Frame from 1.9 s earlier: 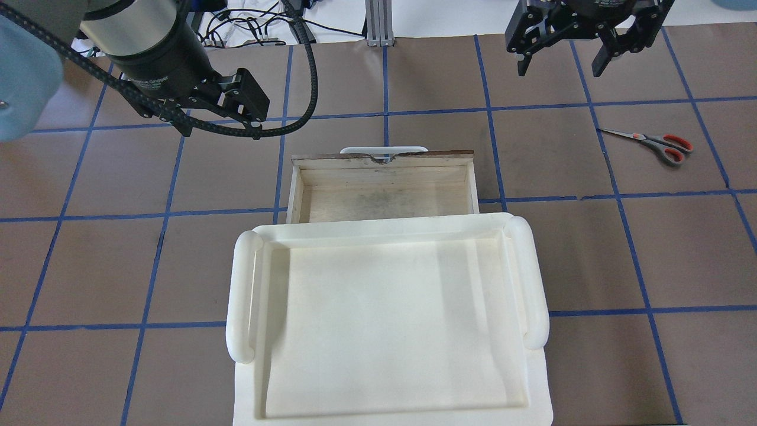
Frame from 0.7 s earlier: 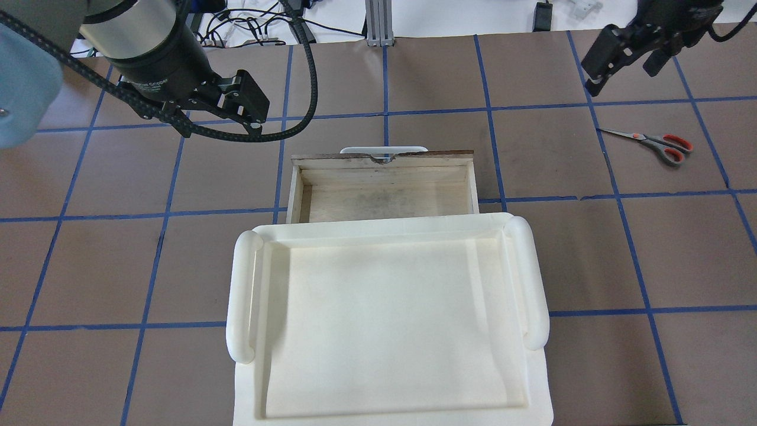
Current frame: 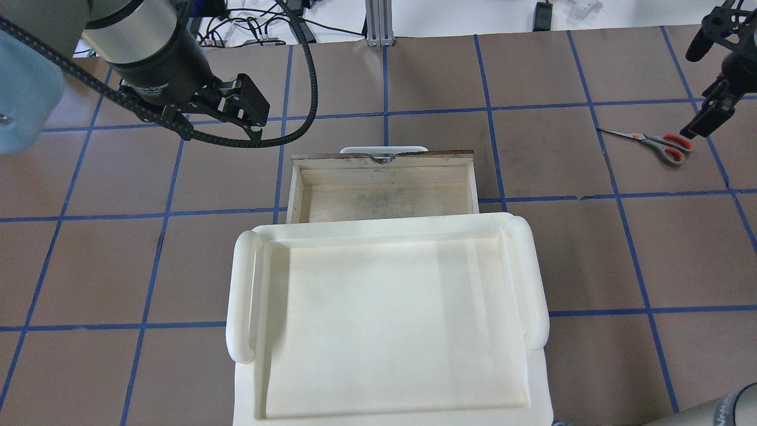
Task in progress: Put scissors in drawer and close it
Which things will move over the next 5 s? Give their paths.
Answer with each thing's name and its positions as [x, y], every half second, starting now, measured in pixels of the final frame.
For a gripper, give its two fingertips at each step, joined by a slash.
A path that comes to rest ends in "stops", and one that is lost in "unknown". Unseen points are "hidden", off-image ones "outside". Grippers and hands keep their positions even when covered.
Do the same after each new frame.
orange and grey scissors: [655, 144] [655, 144] [655, 144] [655, 144] [655, 144] [656, 145] [661, 137] [665, 124] [618, 101] [543, 107] [459, 153]
robot's right gripper: [687, 131]/[709, 95] [659, 142]/[670, 111] [652, 147]/[658, 115] [649, 151]/[651, 120] [648, 153]/[648, 124] [648, 151]/[648, 133] [653, 149]/[653, 137] [655, 128]/[655, 115] [607, 104]/[605, 88] [533, 117]/[528, 100] [456, 165]/[453, 146]

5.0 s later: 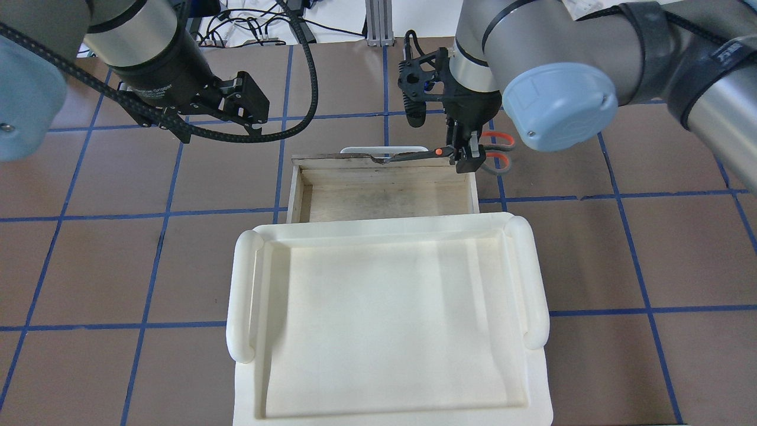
orange and grey scissors: [459, 153] [427, 175] [402, 193] [394, 196] [390, 201] [386, 206] [382, 212] stops
robot's right gripper: [457, 164]/[453, 146] [420, 194]/[417, 175] [401, 203]/[401, 184] [395, 205]/[395, 187] [393, 210]/[392, 192] [391, 214]/[390, 196] [386, 221]/[385, 204] [383, 227]/[382, 209] [383, 223]/[381, 184] [415, 162]/[418, 115] [493, 123]/[505, 74]

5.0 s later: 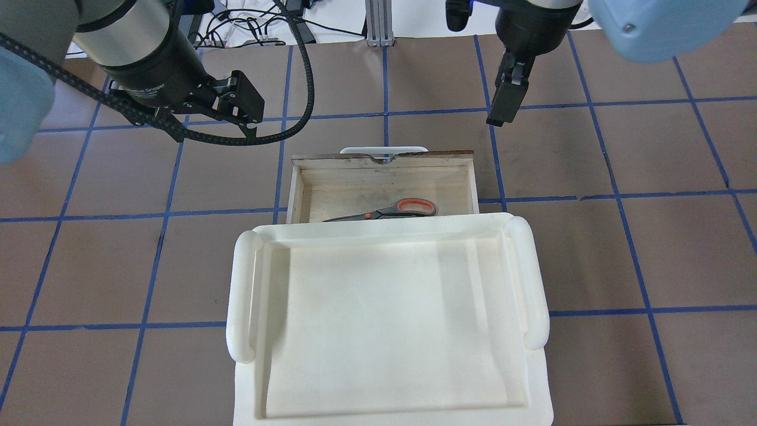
robot's left gripper: [186, 137]/[252, 135] [183, 136]/[249, 134] [171, 127]/[236, 125] [193, 131]/[255, 124] [256, 115]/[311, 105] [321, 110]/[369, 102] [351, 120]/[395, 114] [362, 124]/[405, 122] [364, 134]/[406, 135] [363, 155]/[404, 155] [365, 165]/[405, 165]
robot's right gripper: [492, 123]/[504, 74] [509, 118]/[540, 75] [504, 119]/[561, 98] [509, 110]/[575, 110] [520, 115]/[587, 118] [521, 122]/[588, 122] [522, 123]/[588, 121] [523, 124]/[589, 122] [523, 124]/[589, 122] [522, 131]/[588, 129] [522, 135]/[588, 133]

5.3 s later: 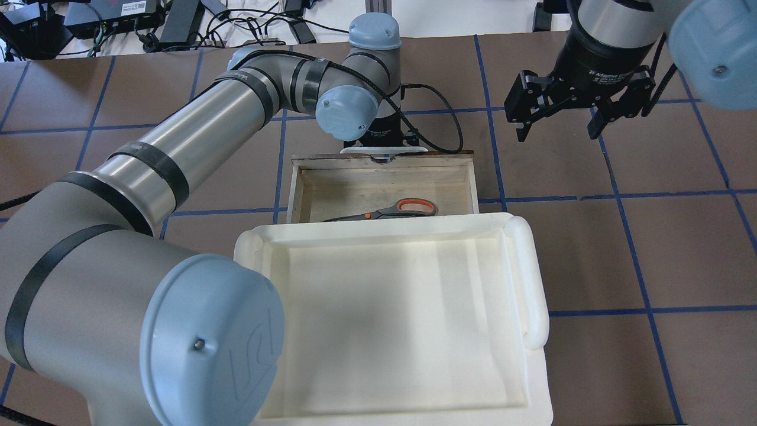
wooden drawer with white handle: [383, 194] [381, 201] [382, 212] [381, 227] [380, 239] hidden hidden hidden hidden hidden hidden
robot's left gripper: [363, 169]/[403, 168] [361, 176]/[403, 174] [369, 180]/[412, 178] [371, 188]/[416, 185] [366, 207]/[413, 204] [360, 230]/[409, 228] [358, 239]/[409, 239] [362, 220]/[412, 218] [351, 179]/[404, 176] [331, 161]/[392, 157] [283, 154]/[348, 147]

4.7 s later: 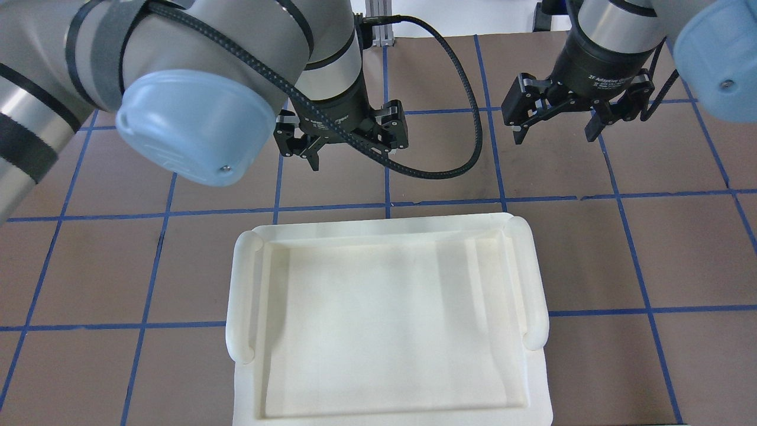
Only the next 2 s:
robot's left gripper: [319, 163]/[383, 158] [242, 140]/[309, 134] [170, 122]/[237, 122] [143, 126]/[205, 126] [154, 126]/[217, 122]

